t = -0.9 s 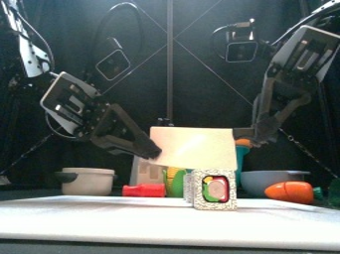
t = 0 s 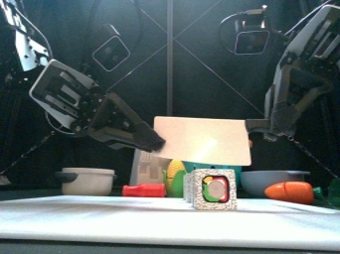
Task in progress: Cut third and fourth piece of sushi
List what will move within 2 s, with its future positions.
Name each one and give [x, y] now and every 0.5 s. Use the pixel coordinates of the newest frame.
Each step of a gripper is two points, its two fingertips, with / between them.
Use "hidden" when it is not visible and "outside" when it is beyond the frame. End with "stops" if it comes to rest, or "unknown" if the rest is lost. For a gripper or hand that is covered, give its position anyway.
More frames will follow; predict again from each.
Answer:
toy cleaver: [208, 139] [209, 143] [209, 142] [209, 142] [209, 147]
left gripper: [163, 145]/[161, 144] [163, 150]/[161, 150] [164, 151]/[161, 150] [163, 151]/[161, 150] [163, 156]/[161, 155]

